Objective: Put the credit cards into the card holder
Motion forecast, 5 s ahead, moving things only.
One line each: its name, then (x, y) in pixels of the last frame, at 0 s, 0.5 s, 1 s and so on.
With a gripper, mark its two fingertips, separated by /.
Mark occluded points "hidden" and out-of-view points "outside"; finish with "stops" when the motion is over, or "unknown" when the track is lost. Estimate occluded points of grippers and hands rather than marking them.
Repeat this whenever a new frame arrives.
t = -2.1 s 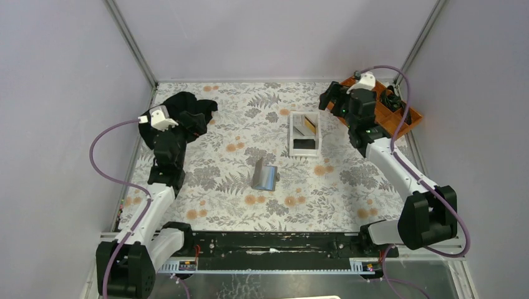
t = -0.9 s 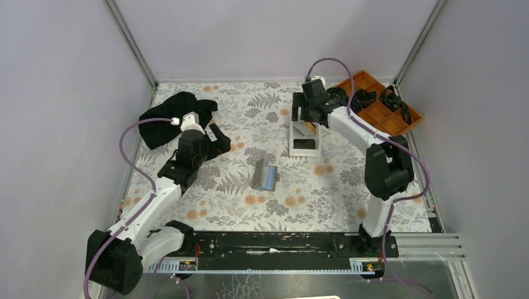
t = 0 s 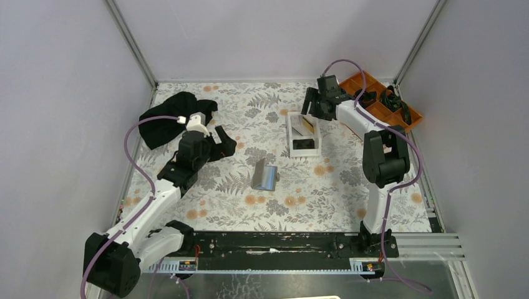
gold credit card: (308, 125) (308, 125) (308, 125) (308, 125) (308, 125) (307, 125) (306, 124) (306, 121) (304, 121) (285, 138) (274, 143)
robot's left gripper: (215, 146)/(235, 141) (216, 151)/(236, 147) (217, 153)/(236, 149) (218, 152)/(237, 148) (219, 152)/(238, 148) (220, 152)/(239, 149) (220, 151)/(240, 148) (222, 144)/(241, 141) (245, 125)/(260, 126) (257, 127)/(264, 130) (263, 135)/(265, 137)
robot's right gripper: (303, 113)/(318, 116) (304, 111)/(321, 113) (301, 112)/(318, 113) (297, 119)/(312, 120) (298, 119)/(305, 120) (298, 118)/(301, 119) (302, 116)/(302, 116) (310, 113)/(310, 113) (308, 104)/(308, 104) (289, 129)/(289, 129) (279, 132)/(279, 132)

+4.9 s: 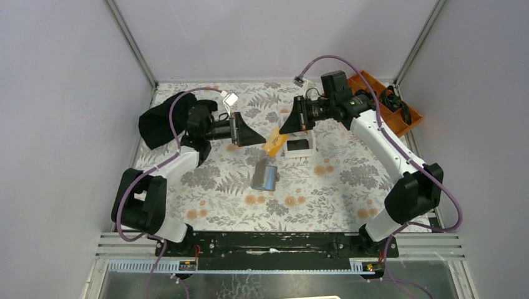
gold credit card: (275, 142) (269, 147) (268, 145) (267, 141) (266, 133) (267, 129) (267, 125) (267, 125) (268, 125) (268, 129) (272, 136)
robot's left gripper: (262, 135)/(265, 137) (266, 137)/(266, 138) (267, 139)/(267, 140) (267, 137)/(267, 137) (263, 123)/(263, 123) (266, 122)/(266, 122) (266, 121)/(266, 121) (266, 120)/(266, 120) (267, 121)/(267, 121) (263, 127)/(265, 124) (249, 135)/(251, 133)
robot's right gripper: (280, 132)/(280, 132) (273, 136)/(273, 136) (271, 133)/(271, 133) (270, 132)/(273, 132) (277, 126)/(282, 126) (274, 126)/(278, 126) (271, 123)/(275, 123) (272, 128)/(276, 129) (269, 126)/(272, 127) (271, 129)/(271, 129) (275, 135)/(275, 135)

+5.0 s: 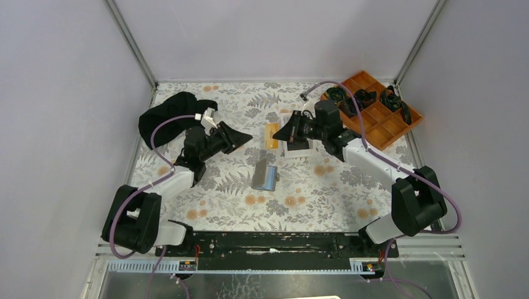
gold credit card: (272, 136) (269, 163) (274, 171) (275, 174) stops
robot's left gripper: (249, 136)/(251, 134) (253, 159)/(253, 159) (255, 172)/(255, 172) (257, 181)/(257, 181) stops
robot's right gripper: (275, 136)/(275, 136) (271, 162)/(271, 162) (274, 171)/(274, 171) (277, 174)/(277, 174) (276, 174)/(276, 174) (276, 175)/(276, 175) (276, 175)/(276, 175) (277, 175)/(277, 175) (279, 176)/(279, 176) (277, 177)/(277, 177) (271, 177)/(271, 177)

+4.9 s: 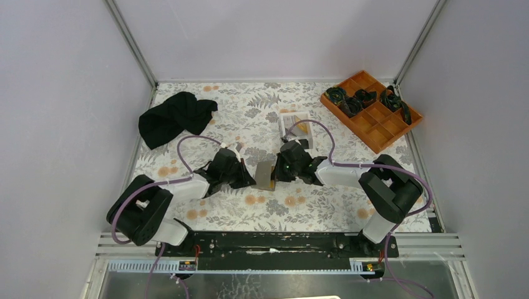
gold credit card: (274, 178) (271, 175) (269, 169) (270, 168) (271, 167) (270, 168) (272, 170) (268, 169) stops
grey and blue card holder: (264, 177) (264, 176) (264, 173) (269, 172) (274, 169) (275, 168) (275, 168) (269, 165) (264, 169) stops
robot's left gripper: (255, 181)/(255, 181) (246, 179)/(246, 179) (254, 179)/(254, 179) (261, 178)/(261, 178) (264, 174)/(264, 174) (267, 172)/(267, 172) (268, 171)/(268, 171) (264, 171)/(264, 171) (243, 174)/(243, 174) (249, 163)/(249, 163) (252, 172)/(252, 172)
robot's right gripper: (271, 177)/(271, 177) (270, 176)/(270, 176) (269, 171)/(269, 171) (269, 171)/(269, 171) (271, 169)/(271, 169) (270, 168)/(270, 168) (271, 171)/(271, 171) (269, 169)/(269, 169) stops

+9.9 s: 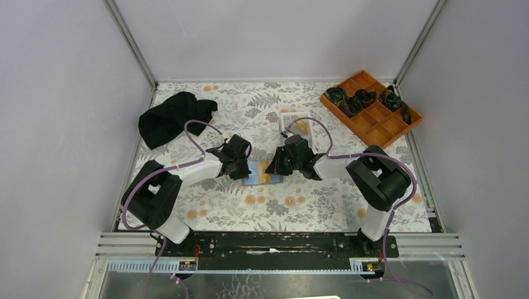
gold credit card: (264, 173) (263, 176) (261, 178) (261, 178) (258, 177) (255, 175) (253, 174) (255, 175) stops
robot's left gripper: (247, 176)/(247, 176) (242, 178)/(243, 178) (234, 182)/(240, 181) (237, 182)/(240, 181) (238, 182)/(240, 182) (239, 183)/(241, 182) (239, 183)/(241, 182) (241, 182)/(242, 182) (246, 186)/(247, 185) stops
robot's right gripper: (267, 173)/(267, 173) (265, 177)/(265, 177) (264, 178)/(264, 178) (263, 176)/(263, 176) (262, 173)/(262, 173) (258, 173)/(258, 173) (252, 174)/(256, 175) (251, 176)/(259, 176) (252, 177)/(262, 175) (249, 179)/(262, 176) (249, 180)/(263, 176)

